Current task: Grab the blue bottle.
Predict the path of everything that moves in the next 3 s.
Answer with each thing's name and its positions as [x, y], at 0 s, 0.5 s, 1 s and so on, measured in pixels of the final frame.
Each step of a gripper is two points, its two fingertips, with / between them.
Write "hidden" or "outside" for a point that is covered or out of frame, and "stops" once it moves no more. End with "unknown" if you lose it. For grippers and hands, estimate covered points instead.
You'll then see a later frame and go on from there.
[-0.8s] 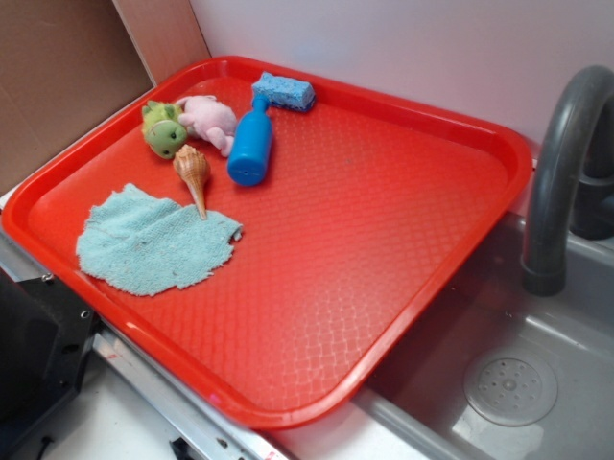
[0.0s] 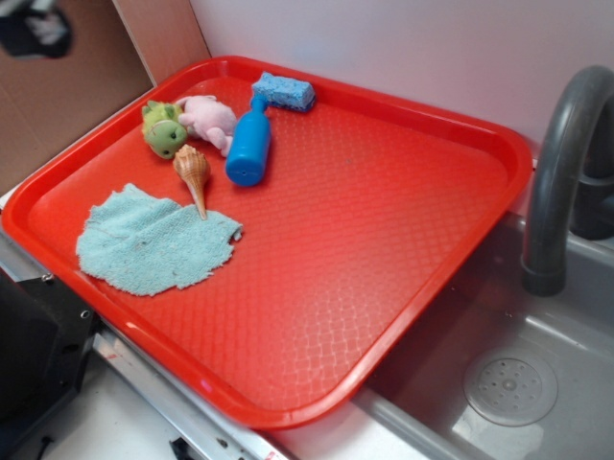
blue bottle: [249, 144] [250, 144] [251, 144] [263, 141] [266, 140] [184, 78] [134, 40]
tan seashell: [193, 174] [193, 174] [193, 174] [178, 179] [175, 180] stops
robot's right gripper: outside/[64, 44] [135, 108]/[212, 89] [195, 138]/[264, 125] [236, 156]/[301, 146] [242, 159]/[297, 151] [192, 96]/[248, 98] [110, 24]/[159, 32]

